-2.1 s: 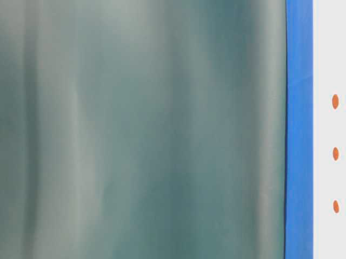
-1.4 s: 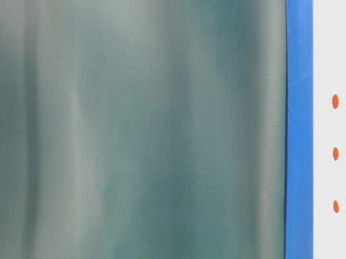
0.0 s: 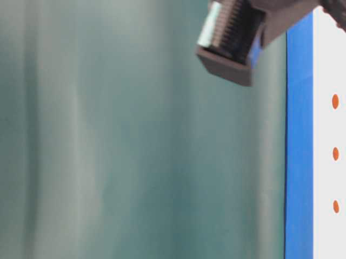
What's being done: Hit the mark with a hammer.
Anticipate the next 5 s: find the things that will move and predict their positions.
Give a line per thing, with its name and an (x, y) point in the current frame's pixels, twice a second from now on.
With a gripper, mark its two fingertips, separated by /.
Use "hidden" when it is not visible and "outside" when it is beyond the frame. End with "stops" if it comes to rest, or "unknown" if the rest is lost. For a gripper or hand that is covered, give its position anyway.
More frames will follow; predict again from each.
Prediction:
wooden mallet: hidden hidden (342, 186) (303, 189) (253, 186) (210, 181) (177, 181) (168, 181) (165, 181) (160, 181) (160, 180)
robot's left gripper: outside outside outside outside outside outside outside outside outside outside (131, 234)/(88, 253)
robot's right gripper: outside outside outside (291, 113)/(291, 116) (246, 122)/(246, 121) (223, 117)/(221, 117) (183, 130)/(175, 131) (176, 131)/(166, 132) (175, 132)/(165, 132) (169, 133)/(160, 133) (166, 134)/(157, 134)

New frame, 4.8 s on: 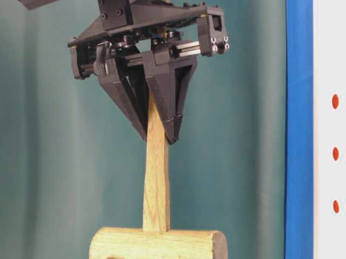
wooden mallet: (157, 181) (164, 180) (170, 179) (180, 178) (204, 176) (217, 175) (217, 176) (216, 176) (216, 177) (221, 165) (219, 127)
robot's left gripper: (131, 250)/outside (134, 216)/(92, 231) (131, 217)/(109, 223) (133, 217)/(110, 223) (150, 220)/(142, 228) (150, 222)/(154, 234) (149, 222)/(154, 234) (149, 222)/(154, 235) (148, 223)/(152, 236) (140, 231)/(135, 257) outside
robot's right gripper: (166, 135)/(157, 135) (175, 133)/(166, 134) (179, 134)/(170, 134) (195, 133)/(174, 135) (221, 127)/(183, 132) (218, 130)/(195, 129) (255, 151)/(230, 145) (244, 148)/(242, 147) (243, 148)/(241, 147) (245, 128)/(244, 128) (239, 62)/(238, 63)

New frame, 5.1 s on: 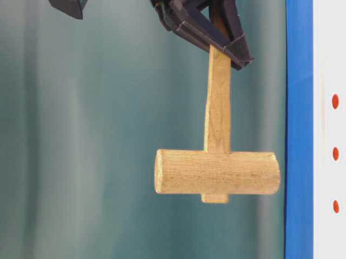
wooden mallet: (218, 119) (217, 121) (221, 134) (257, 152) (276, 159) (258, 143) (224, 115) (274, 109) (228, 79) (261, 62) (282, 57)
robot's right gripper: (239, 60)/(238, 60) (236, 73)/(235, 73) (239, 85)/(238, 85) (239, 113)/(238, 112) (318, 108)/(316, 107) (229, 87)/(228, 87) (230, 61)/(230, 60) (316, 52)/(314, 52) (245, 28)/(244, 28) (243, 3)/(243, 3) outside

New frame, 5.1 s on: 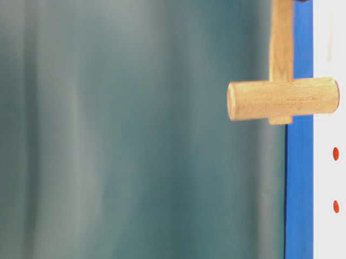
wooden mallet: (282, 58) (224, 58) (231, 83) (233, 127) (235, 172) (235, 173) (235, 173) (235, 173) (245, 175) (263, 180) (253, 185)
robot's left gripper: outside outside outside outside outside (175, 240)/outside (184, 214)/(185, 230) (185, 216)/(186, 224) (185, 216)/(186, 225) (211, 227)/(206, 233) (217, 239)/(188, 232)
robot's right gripper: outside outside (254, 21)/(253, 21) (260, 111)/(260, 111) (256, 130)/(255, 129) (256, 130)/(255, 130) (256, 130)/(255, 130) (258, 129)/(258, 129) (259, 130)/(257, 129) (248, 136)/(230, 128) (248, 135)/(219, 131)

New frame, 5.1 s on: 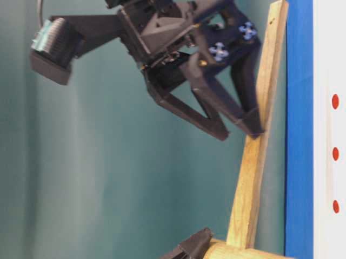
wooden mallet: (249, 186) (248, 186) (245, 186) (247, 183) (252, 173) (256, 138) (264, 138) (311, 142) (332, 228) hidden hidden
robot's left gripper: (215, 241)/(185, 232) (214, 243)/(181, 236) (213, 243)/(179, 236) (215, 243)/(172, 234) outside/(162, 247) outside outside outside outside stops
robot's right gripper: (255, 135)/(223, 132) (289, 142)/(258, 139) (277, 141)/(271, 141) (280, 141)/(274, 140) (271, 111)/(266, 111) (264, 65)/(260, 67) (269, 61)/(266, 62) (324, 28)/(319, 31) outside outside outside

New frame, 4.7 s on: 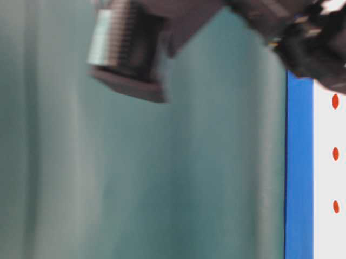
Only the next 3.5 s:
robot's right gripper: outside outside outside outside outside (273, 121)/(262, 107) (208, 42)/(211, 44) outside

